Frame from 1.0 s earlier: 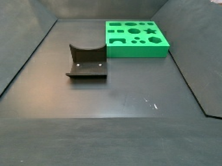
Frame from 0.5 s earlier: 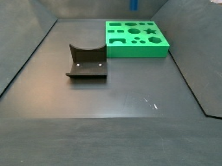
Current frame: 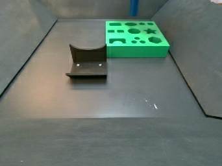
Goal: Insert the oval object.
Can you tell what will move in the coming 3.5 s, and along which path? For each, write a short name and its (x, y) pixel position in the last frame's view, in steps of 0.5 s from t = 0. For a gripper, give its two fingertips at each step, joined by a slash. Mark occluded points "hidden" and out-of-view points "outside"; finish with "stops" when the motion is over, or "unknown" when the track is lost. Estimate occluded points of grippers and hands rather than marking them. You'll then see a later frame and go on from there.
blue oval peg: (134, 6) (133, 8) (133, 10) (132, 11) (132, 12) stops
robot gripper: outside (137, 8)/(129, 5) (136, 8)/(129, 6) (134, 10)/(130, 7) (132, 11)/(132, 8) (132, 11)/(133, 8) (131, 11)/(132, 8) (131, 13)/(132, 10)

